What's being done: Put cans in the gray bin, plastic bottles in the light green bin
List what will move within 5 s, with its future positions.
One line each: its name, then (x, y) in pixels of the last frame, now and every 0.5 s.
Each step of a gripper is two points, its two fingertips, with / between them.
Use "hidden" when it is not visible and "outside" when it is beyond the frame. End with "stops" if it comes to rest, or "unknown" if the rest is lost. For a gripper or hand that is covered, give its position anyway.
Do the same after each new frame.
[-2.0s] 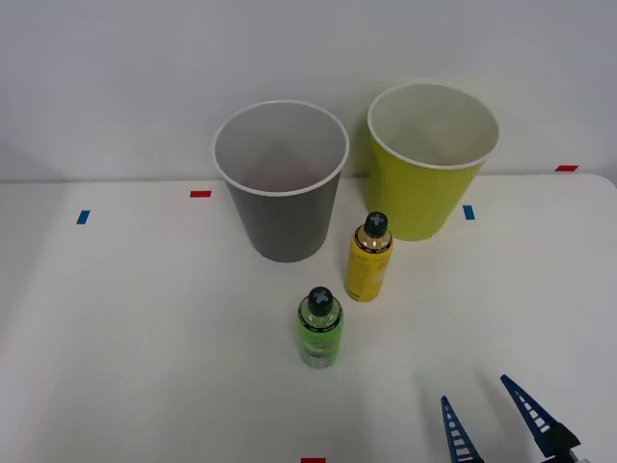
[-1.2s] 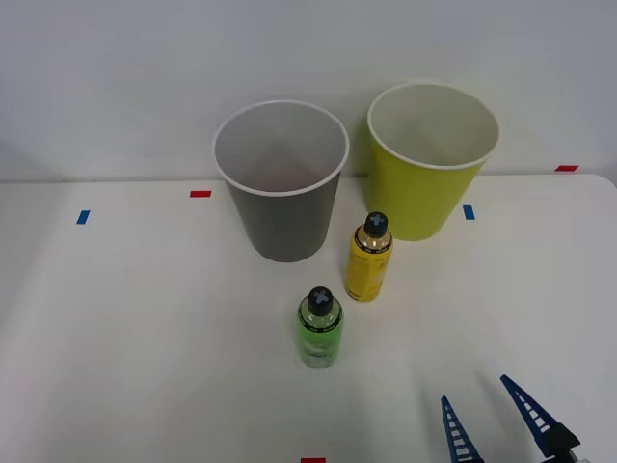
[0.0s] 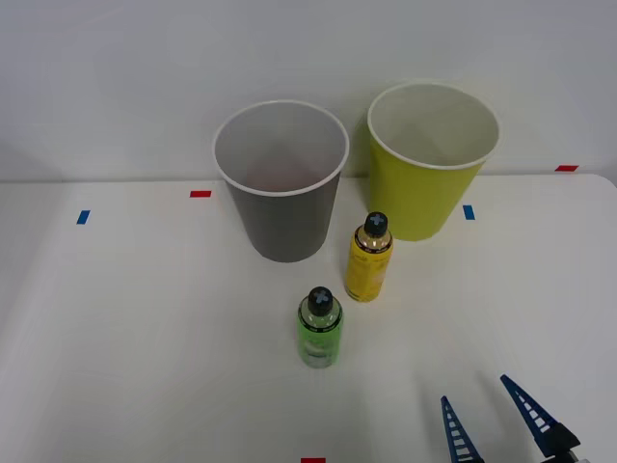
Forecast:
robot's right gripper: (448, 400)/(502, 381) (448, 400)/(502, 381) (447, 400)/(502, 381) (447, 400)/(502, 381) (448, 400)/(502, 381) (446, 409)/(499, 390) (431, 403)/(482, 381) (412, 394)/(460, 370) (391, 379)/(444, 350) (361, 382)/(419, 341) (330, 368)/(386, 322)

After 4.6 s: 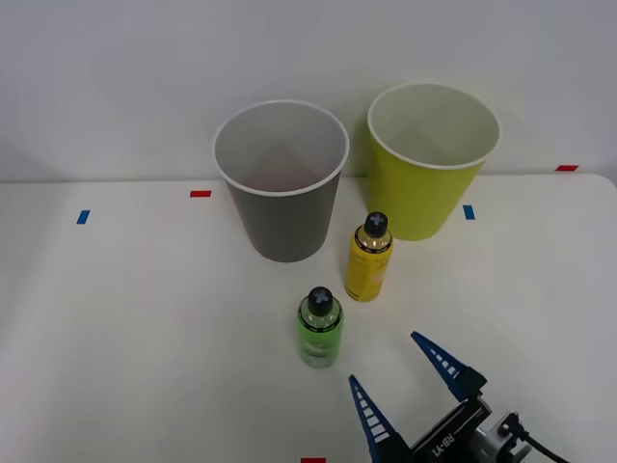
green-labeled plastic bottle: (320, 329) (320, 329) (320, 329) (320, 329) (320, 329) (332, 329) (357, 330) (415, 320) (490, 294) (518, 218) (519, 134)
robot's right gripper: (356, 379)/(413, 339) (324, 365)/(378, 318) (303, 351)/(354, 303) (289, 335)/(341, 289) (284, 336)/(335, 289) (299, 319)/(317, 303) (320, 312)/(328, 305) (394, 317)/(403, 311) (477, 273)/(488, 270) (515, 193)/(526, 192) (510, 104)/(520, 104)

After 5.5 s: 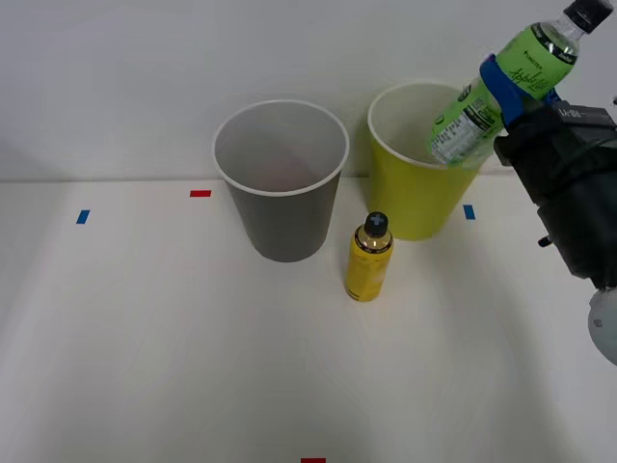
green-labeled plastic bottle: (513, 86) (485, 61) (470, 55) (455, 87) (428, 158) (426, 177) (421, 169) (417, 163) stops
robot's right gripper: (501, 56)/(510, 57) (478, 31)/(487, 33) (466, 25)/(476, 27) (457, 33)/(472, 35) (444, 30)/(484, 36) (451, 30)/(491, 39) (530, 61)/(572, 72) (570, 146)/outside (553, 235)/(611, 234) (555, 279)/(615, 278) (546, 315)/(605, 310)

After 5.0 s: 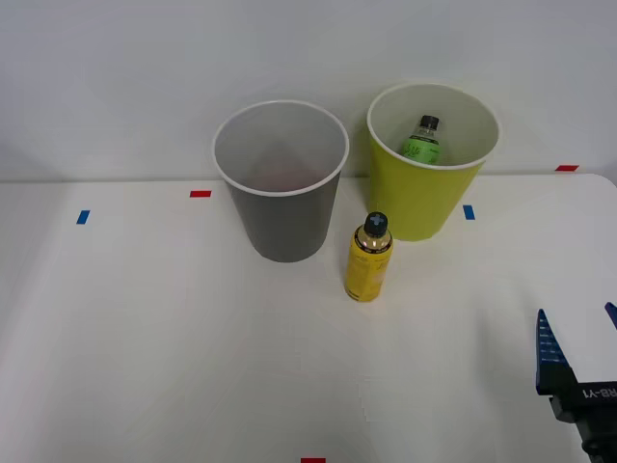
robot's right gripper: (546, 315)/(605, 310) (518, 359)/(572, 353) (494, 389)/(542, 385) (495, 408)/(544, 406) (493, 407)/(542, 406) (491, 422)/(534, 419) (502, 425)/(549, 422) (503, 427)/(551, 422) (501, 430)/(560, 427) (493, 433)/(566, 427) (501, 440)/(574, 439)

